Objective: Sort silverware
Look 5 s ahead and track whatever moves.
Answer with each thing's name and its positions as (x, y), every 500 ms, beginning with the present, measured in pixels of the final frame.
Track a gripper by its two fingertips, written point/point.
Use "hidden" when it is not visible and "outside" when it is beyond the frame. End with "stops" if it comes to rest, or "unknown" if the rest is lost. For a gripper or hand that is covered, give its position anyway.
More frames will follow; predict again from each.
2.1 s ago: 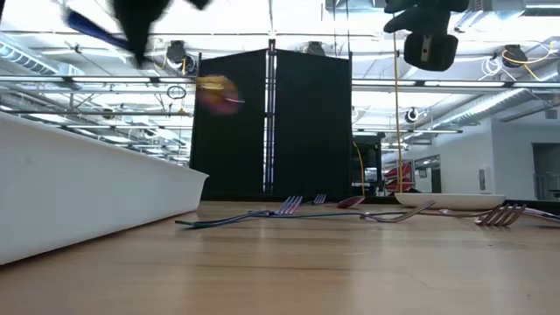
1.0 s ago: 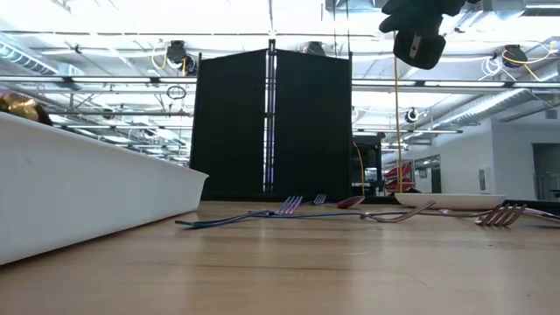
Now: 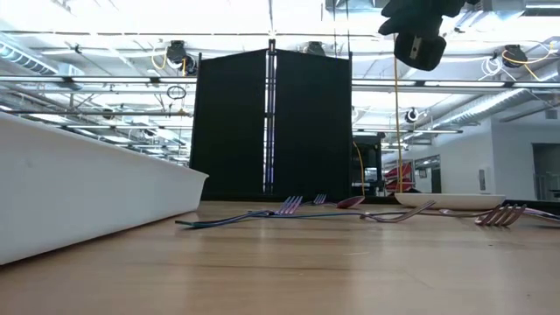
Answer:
robot's left gripper: outside outside outside (126, 9)/outside (242, 21)/(252, 18) (279, 71)/(283, 68) (314, 128)/(313, 129) (333, 159)/(330, 159) (332, 147)/(331, 146) (303, 91)/(304, 87) (283, 97)/(283, 87)
robot's right gripper: (384, 16)/(382, 27) (383, 15)/(381, 26) (383, 15)/(381, 26) (376, 23)/(376, 33) (413, 61)/(413, 70) (407, 65)/(408, 73) (401, 62)/(405, 69) (401, 64)/(405, 71) (428, 87)/(430, 93) (438, 136)/(436, 139) (442, 174)/(439, 176)

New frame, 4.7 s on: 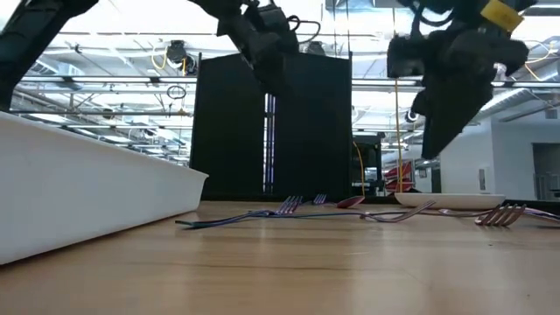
green-handled iridescent spoon: (473, 214) (473, 214) (473, 214) (473, 214) (478, 204) (472, 123) (429, 76) (411, 64) (402, 57) (397, 55) (383, 58)
robot's left gripper: (294, 95)/(294, 88) (278, 88)/(277, 77) (266, 96)/(265, 85) (268, 99)/(267, 88) (272, 95)/(271, 83) (322, 52)/(321, 44) (359, 36)/(357, 38) (370, 54)/(366, 63) (363, 63)/(358, 73) (363, 64)/(359, 70) (361, 68)/(360, 68)
robot's right gripper: (430, 153)/(427, 155) (452, 189)/(449, 191) (461, 212)/(459, 213) (459, 230)/(457, 229) (459, 217)/(459, 217) (455, 133)/(455, 133) (398, 71)/(398, 71) (385, 70)/(385, 70) (370, 59)/(370, 59) stops

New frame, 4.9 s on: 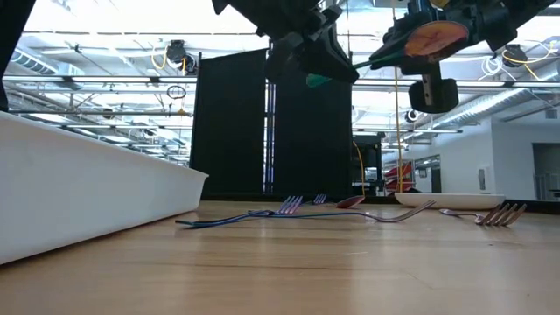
green-handled iridescent spoon: (396, 56) (335, 64) (244, 59) (127, 62) (77, 87) hidden hidden hidden hidden hidden hidden
robot's left gripper: (360, 69)/(360, 69) (348, 68)/(348, 68) (217, 65)/(217, 65) (117, 31)/(118, 30) outside outside outside outside outside outside (209, 27)/(206, 16)
robot's right gripper: (370, 60)/(370, 62) (370, 39)/(372, 57) (389, 40)/(389, 57) (399, 56)/(400, 72) (393, 26)/(394, 45) outside/(376, 20) (370, 5)/(372, 31) (370, 4)/(372, 30) (372, 2)/(373, 29) outside/(384, 17) (393, 1)/(392, 30)

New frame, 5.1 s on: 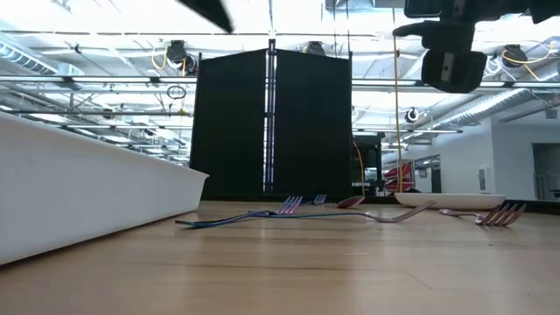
robot's left gripper: (238, 24)/(237, 17) (277, 68)/(282, 60) (330, 141)/(333, 138) (332, 173)/(330, 177) (325, 191)/(321, 196) (326, 191)/(321, 197) (330, 179)/(326, 184) (316, 88)/(318, 88) (284, 53)/(283, 43) (283, 51)/(281, 41) (283, 47)/(281, 37)
robot's right gripper: outside/(398, 28) outside/(415, 28) (390, 21)/(390, 43) (391, 5)/(391, 25) (393, 3)/(393, 23) (393, 3)/(393, 23) (389, 9)/(389, 29) (364, 79)/(369, 91) (324, 155)/(332, 162) (311, 192)/(321, 195) (321, 205)/(327, 207)

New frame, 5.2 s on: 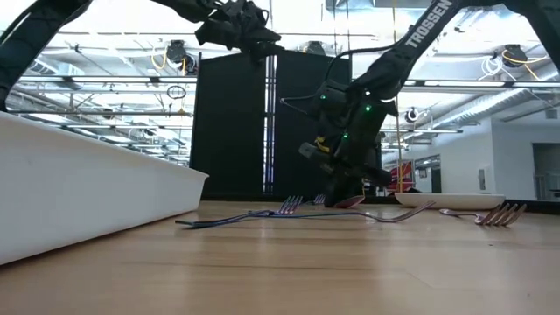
green-handled iridescent spoon: (342, 203) (345, 203) (348, 204) (365, 204) (388, 166) (365, 90) (338, 66) (334, 63) (335, 61) (335, 59) (331, 49)
robot's left gripper: (284, 43)/(281, 32) (286, 32)/(281, 20) (287, 30)/(282, 18) (286, 31)/(281, 19) (284, 38)/(278, 26) (285, 72)/(284, 54) (311, 62)/(315, 37) (323, 68)/(329, 43) (336, 47)/(338, 34) (337, 44)/(337, 43) (339, 45)/(339, 44)
robot's right gripper: (335, 210)/(336, 210) (327, 168)/(329, 169) (328, 194)/(342, 197) (353, 209)/(354, 209) (395, 171)/(395, 171) (363, 89)/(363, 89) (342, 72)/(342, 72) (344, 71)/(344, 71) (346, 71)/(346, 71) (342, 68)/(342, 67) (345, 50)/(341, 50)

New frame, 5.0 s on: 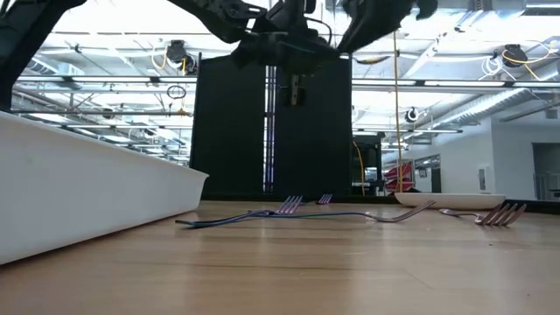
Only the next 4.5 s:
green-handled iridescent spoon: (331, 49) (313, 73) (219, 23) (138, 1) (48, 29) (26, 70) (4, 112) hidden hidden hidden
robot's left gripper: (339, 45)/(339, 44) (323, 75)/(323, 75) (226, 22)/(226, 22) outside (13, 34)/(13, 34) outside outside outside outside outside
robot's right gripper: (345, 50)/(341, 50) outside outside outside outside outside outside outside outside outside

